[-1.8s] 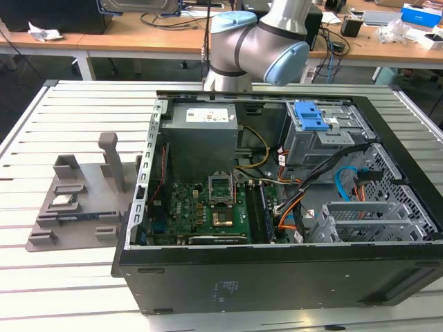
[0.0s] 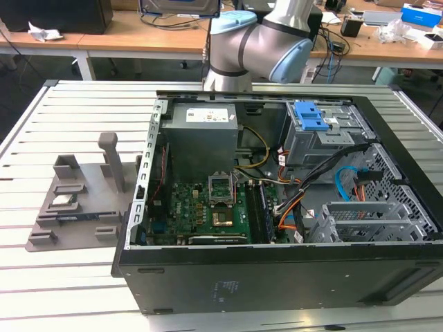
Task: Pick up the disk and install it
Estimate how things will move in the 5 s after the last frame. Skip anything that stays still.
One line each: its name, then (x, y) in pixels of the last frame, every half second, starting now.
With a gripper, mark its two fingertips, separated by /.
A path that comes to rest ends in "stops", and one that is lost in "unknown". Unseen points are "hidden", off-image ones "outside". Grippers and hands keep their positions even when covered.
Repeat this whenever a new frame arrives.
hard disk in blue caddy: (179, 6) (192, 6) (204, 6) (207, 7) (207, 8) (207, 10) (207, 11) (208, 13) (208, 14) stops

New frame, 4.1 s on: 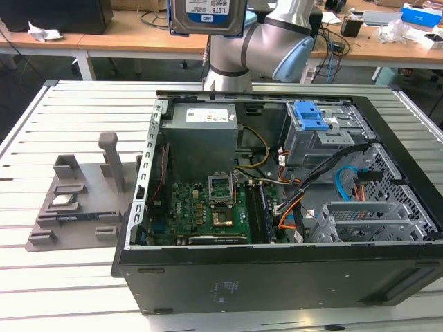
hard disk in blue caddy: (208, 14) (208, 15) (208, 17) (208, 18) (208, 20) (208, 21) (208, 23) (208, 25) (208, 27) stops

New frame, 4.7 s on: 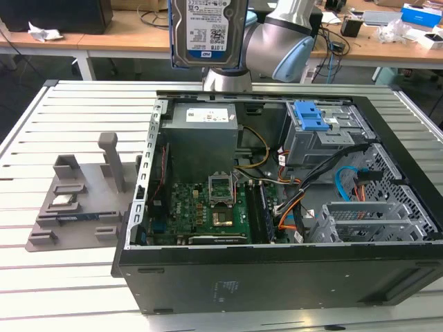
hard disk in blue caddy: (208, 29) (209, 30) (209, 31) (209, 33) (209, 34) (209, 35) (209, 36) (210, 38) (210, 40) stops
black robot gripper: outside outside outside (194, 5)/(195, 0) (194, 8)/(195, 2) (194, 9)/(195, 3) (194, 12)/(195, 6) (194, 17)/(195, 10) (195, 21)/(195, 14) (195, 24)/(195, 17) (195, 26)/(195, 19)

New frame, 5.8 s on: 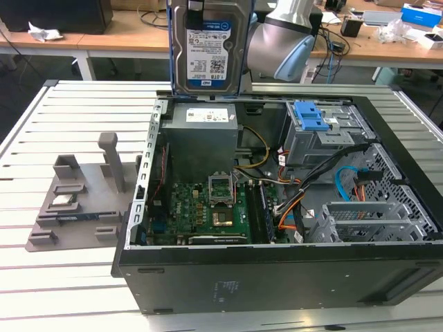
hard disk in blue caddy: (210, 46) (210, 48) (210, 50) (210, 51) (210, 53) (210, 54) (210, 57) (210, 59) (210, 62) (211, 66) (212, 71)
black robot gripper: (195, 28)/(195, 21) (195, 31)/(195, 23) (195, 33)/(195, 25) (195, 35)/(195, 27) (195, 36)/(195, 28) (195, 38)/(195, 30) (194, 41)/(195, 33) (194, 44)/(195, 36) (194, 47)/(195, 39) (194, 51)/(195, 43) (194, 57)/(195, 48)

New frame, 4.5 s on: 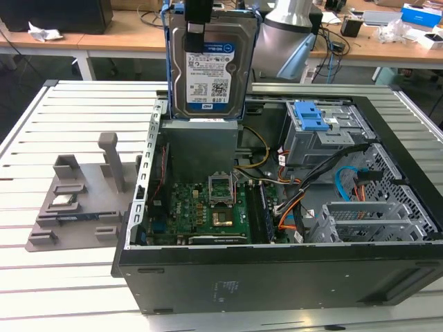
hard disk in blue caddy: (211, 66) (212, 71) (212, 75) (212, 80) (213, 85) (213, 90) (213, 94) (213, 98) (213, 103) (214, 108) (214, 113)
black robot gripper: (194, 51)/(195, 43) (194, 57)/(195, 48) (194, 62)/(195, 52) (194, 66)/(195, 57) (195, 72)/(195, 62) (195, 78)/(195, 67) (194, 82)/(195, 72) (194, 86)/(195, 76) (194, 92)/(195, 81) (194, 97)/(195, 86) (194, 103)/(195, 91)

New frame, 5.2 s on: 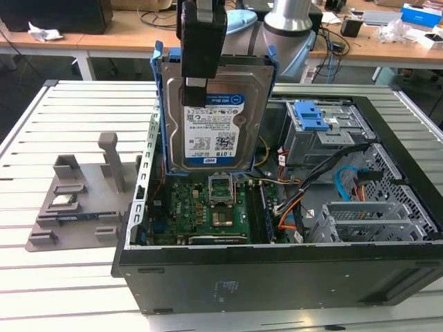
hard disk in blue caddy: (215, 115) (215, 126) (216, 135) (217, 144) (231, 143) (251, 143) (279, 143) (304, 142) (327, 142) (346, 141) (364, 141)
black robot gripper: (194, 105)/(195, 93) (194, 118)/(195, 105) (194, 129)/(195, 117) (194, 140)/(195, 127) (208, 140)/(208, 127) (228, 140)/(228, 127) (260, 140)/(258, 127) (286, 140)/(284, 127) (312, 140)/(308, 127) (333, 140)/(328, 127) (353, 140)/(347, 127)

